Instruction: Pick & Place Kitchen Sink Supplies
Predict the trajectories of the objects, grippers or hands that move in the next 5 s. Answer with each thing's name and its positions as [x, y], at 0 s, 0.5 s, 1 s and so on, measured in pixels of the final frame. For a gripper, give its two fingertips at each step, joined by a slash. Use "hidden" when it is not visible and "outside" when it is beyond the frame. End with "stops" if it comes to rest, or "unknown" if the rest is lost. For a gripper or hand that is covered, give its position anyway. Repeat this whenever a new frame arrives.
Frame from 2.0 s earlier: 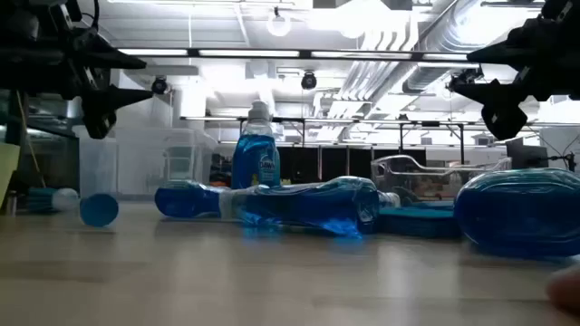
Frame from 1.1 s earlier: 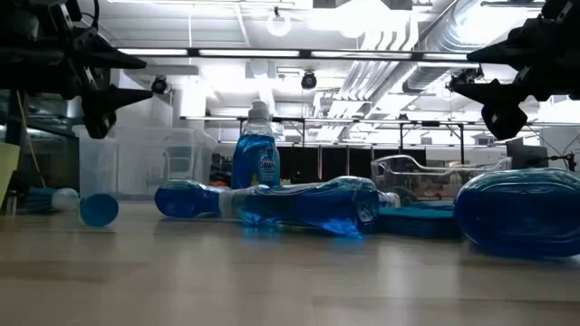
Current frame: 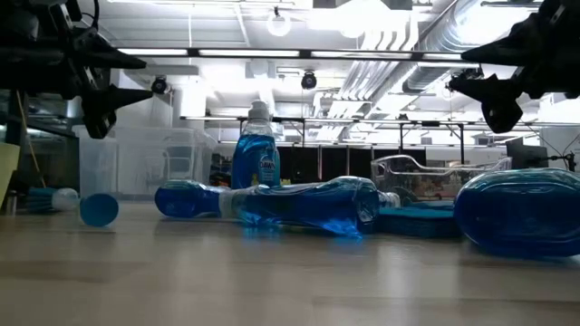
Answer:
robot's right gripper: [460, 59]/[450, 84] [451, 67]/[446, 90] [438, 73]/[436, 93] [410, 78]/[413, 95] [378, 87]/[382, 97] [338, 129]/[346, 131] [306, 137]/[310, 139] [292, 113]/[291, 114] [297, 48]/[291, 53] [270, 82]/[261, 83] [265, 106]/[254, 109]

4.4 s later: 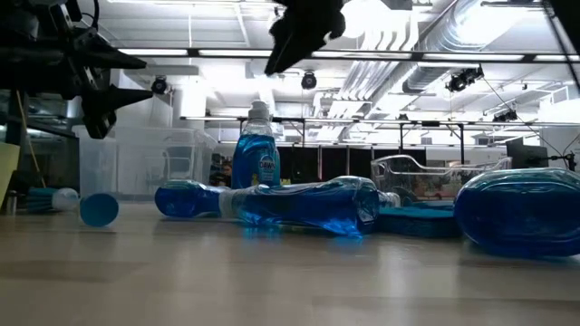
blue Dawn dish soap bottle: [256, 163] [257, 163] [257, 162] [260, 161] [260, 160] [259, 160] [274, 151] [292, 126] [313, 110] [345, 122] [368, 127]
robot's right gripper: [275, 75]/[266, 77] [265, 101]/[254, 105] [262, 114]/[250, 118] [265, 138]/[253, 140] [269, 141]/[257, 141] [269, 142]/[259, 141] [280, 132]/[272, 132] [292, 98]/[287, 99] [318, 91]/[317, 93] [348, 106]/[350, 107] [368, 114]/[373, 115]

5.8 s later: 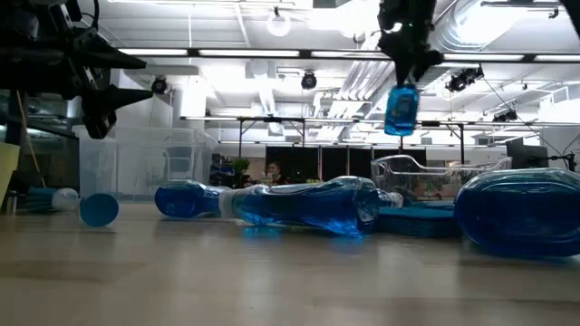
blue Dawn dish soap bottle: [401, 107] [449, 141] [451, 154] [449, 156] [448, 156] [447, 156] [450, 159] [449, 162] [442, 165] [418, 171] [399, 172]
robot's right gripper: [403, 90]/[411, 93] [451, 124]/[460, 124] [444, 139]/[455, 139] [441, 140]/[453, 138] [440, 140]/[452, 138] [440, 139]/[452, 139] [443, 145]/[455, 144] [443, 145]/[455, 144] [432, 150]/[441, 152] [415, 152]/[420, 153] [394, 150]/[395, 149]

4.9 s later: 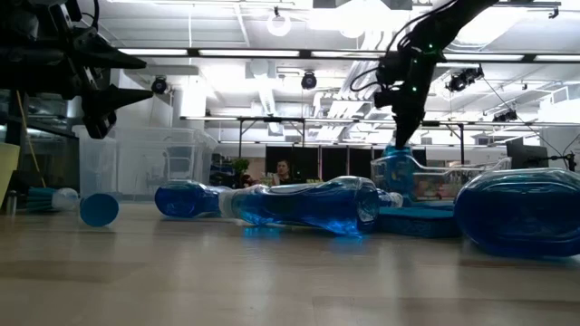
robot's right gripper: [397, 149]/[398, 149] [399, 161]/[400, 160] [403, 158]/[406, 157] [399, 128]/[404, 128] [386, 100]/[391, 105] [373, 88]/[374, 95] [391, 138]/[381, 141] [391, 181]/[366, 176] [395, 200]/[367, 193] [393, 210]/[369, 202] [388, 208]/[375, 204]

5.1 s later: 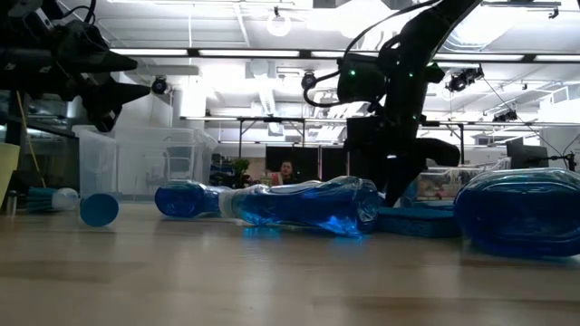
blue dish soap bottle: [344, 200] [344, 199] [346, 179] [355, 169] [373, 185] [389, 202] stops
robot's right gripper: [387, 207]/[376, 204] [390, 201]/[379, 198] [382, 148]/[372, 145] [370, 129]/[363, 127] [364, 127]/[363, 127] [400, 150]/[400, 151] [439, 192]/[441, 188] [416, 175]/[410, 173] [396, 172]/[379, 166] [397, 187]/[378, 176] [391, 209]/[374, 189]

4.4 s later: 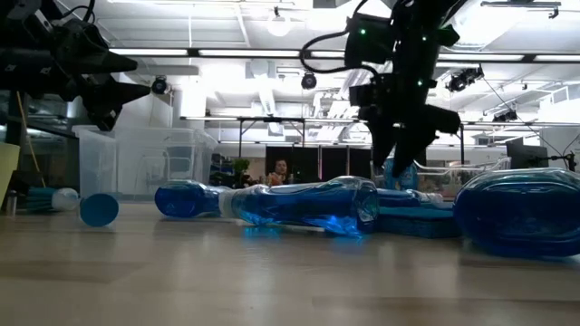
blue dish soap bottle: [389, 202] [390, 201] [391, 201] [394, 199] [400, 182] [406, 125] [430, 110] [447, 122] [457, 131] [467, 140] [472, 139]
robot's right gripper: [395, 179]/[377, 171] [391, 204]/[374, 186] [391, 211]/[376, 190] [396, 224]/[383, 210] [400, 209]/[394, 204] [407, 135]/[401, 132] [428, 121]/[423, 118] [474, 136]/[467, 133] [496, 136]/[484, 136] [483, 142]/[471, 142] [485, 143]/[473, 144]

